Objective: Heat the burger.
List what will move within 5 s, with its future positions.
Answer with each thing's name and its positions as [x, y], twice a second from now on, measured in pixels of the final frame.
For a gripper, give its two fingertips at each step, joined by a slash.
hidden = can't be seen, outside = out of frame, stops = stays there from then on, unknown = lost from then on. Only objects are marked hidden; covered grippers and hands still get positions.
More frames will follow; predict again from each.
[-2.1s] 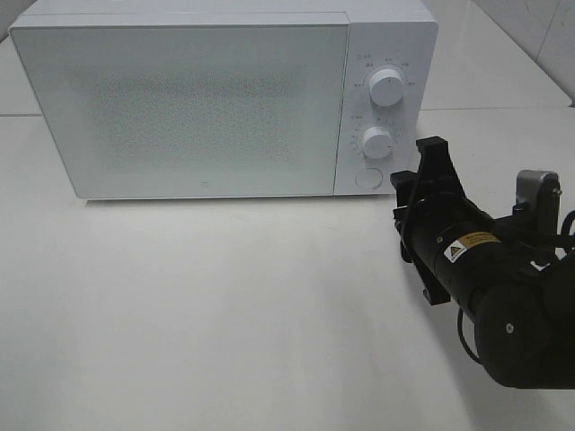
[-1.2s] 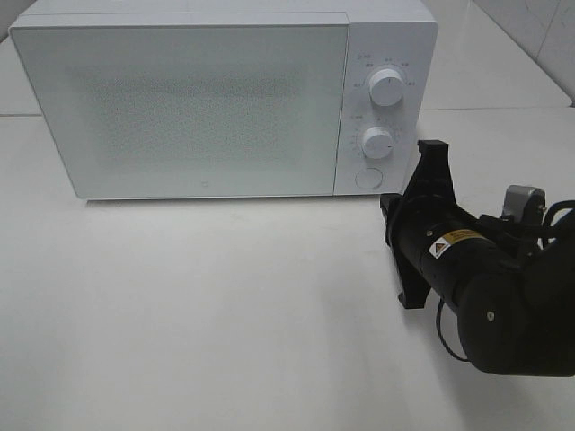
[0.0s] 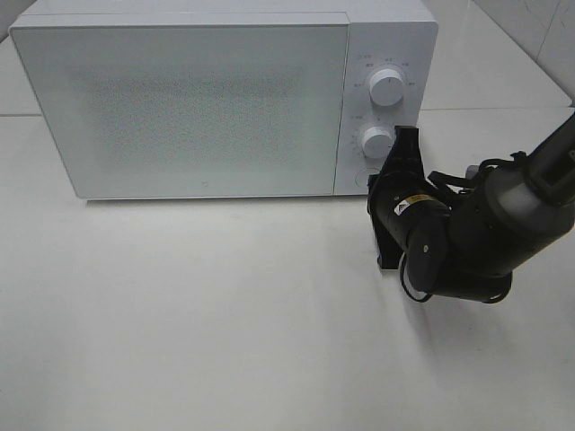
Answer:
white microwave door: [187, 111] [187, 111] [187, 111] [187, 111] [179, 128] [147, 168] [119, 189] stops
right gripper: [375, 179]/[374, 185] [372, 177]/[371, 183] [370, 175]/[369, 181] [368, 174]/[367, 180] [366, 174]/[365, 180] [365, 174]/[364, 180] [366, 173]/[365, 179] [373, 173]/[372, 180] [381, 187]/[382, 193] [383, 212]/[385, 219] [386, 224]/[391, 234]

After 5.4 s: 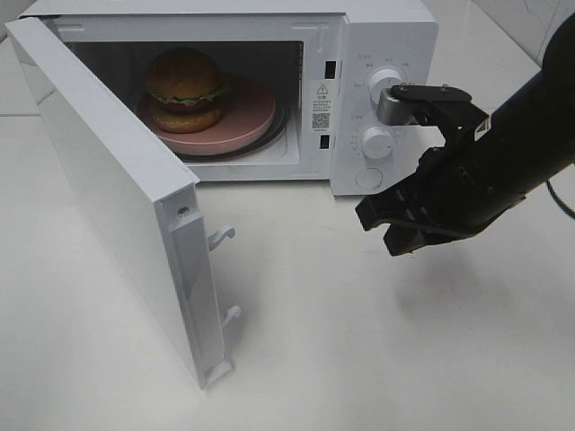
right gripper: [389, 235]/[395, 248] [444, 210]/[461, 219] [445, 208]/[485, 190] [394, 201]/[425, 183] [344, 194]/[365, 175] [296, 183]/[306, 157] [265, 173]/[274, 142] [242, 172]/[252, 138] [229, 171]/[240, 135] [224, 171]/[233, 135] [233, 155]/[236, 140]

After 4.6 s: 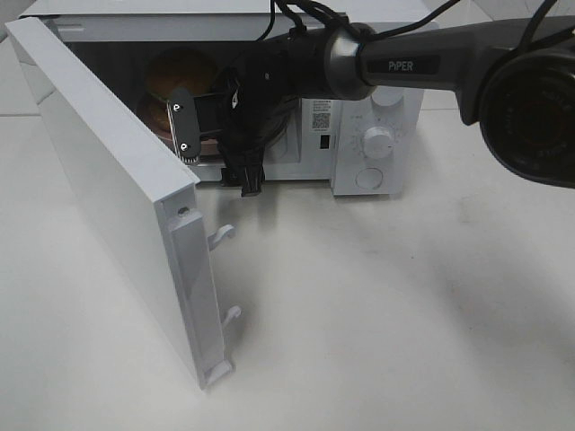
pink plate: [206, 115] [215, 112] [213, 118] [206, 127] [199, 132] [193, 126] [215, 141] [244, 159] [271, 176] [300, 192] [342, 211]
burger with lettuce: [185, 91] [195, 87] [192, 95] [183, 108] [175, 113] [167, 104] [188, 120] [216, 136] [242, 152] [269, 165] [311, 179]
right gripper: [223, 171]/[232, 135] [234, 153]/[237, 140] [238, 153]/[239, 145] [242, 158]/[242, 149] [244, 159]/[244, 150] [244, 150]/[244, 141] [274, 163]/[274, 154] [306, 182]/[306, 173] [332, 213]/[330, 202] [356, 257]/[349, 244] [399, 287]/[388, 271]

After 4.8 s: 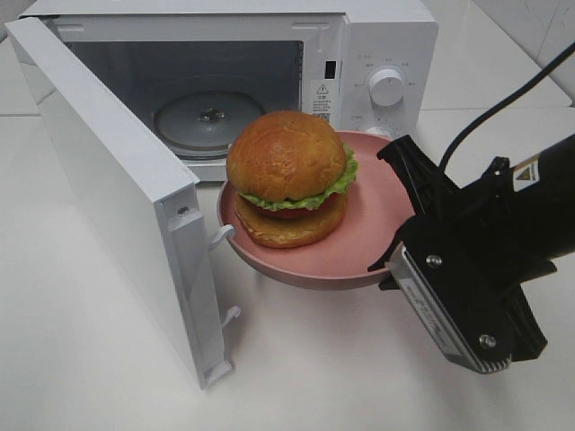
pink plate: [322, 209] [382, 214] [443, 218] [492, 221] [524, 223] [556, 224] [573, 238] [573, 274] [573, 301] [573, 309] [573, 311]
burger with lettuce: [290, 179] [351, 179] [412, 180] [448, 181] hidden hidden hidden hidden hidden hidden hidden
right gripper: [381, 284]/[370, 268] [434, 294]/[424, 276] [487, 304]/[477, 283] [526, 306]/[518, 284] [545, 297]/[540, 277] [564, 288]/[562, 269] [573, 292]/[573, 274] [573, 307]/[573, 289] [573, 321]/[573, 305] [560, 328]/[568, 314] [547, 332]/[573, 307]

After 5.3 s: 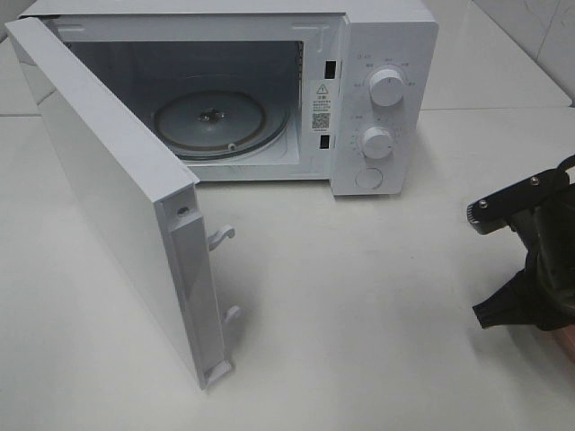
right gripper: [542, 325]/[573, 298] [521, 312]/[573, 283] [517, 325]/[573, 292] outside outside outside outside outside outside outside outside

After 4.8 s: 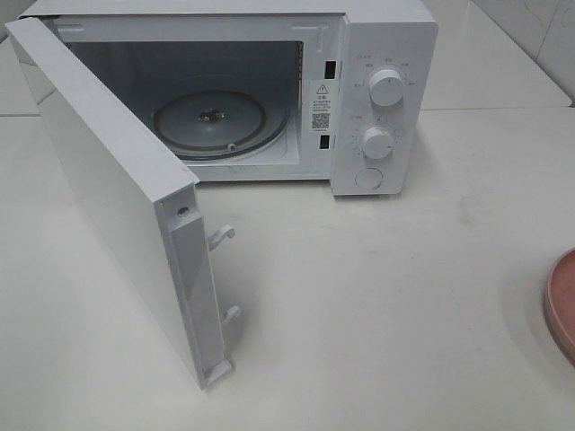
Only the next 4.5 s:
white microwave door: [119, 189] [119, 189] [119, 189] [119, 189] [119, 189] [119, 189] [119, 189] [134, 178] [167, 149] [181, 131]
left gripper: outside outside outside outside outside outside outside [75, 151]/[81, 155] [135, 139]/[141, 143] [164, 128]/[170, 132]

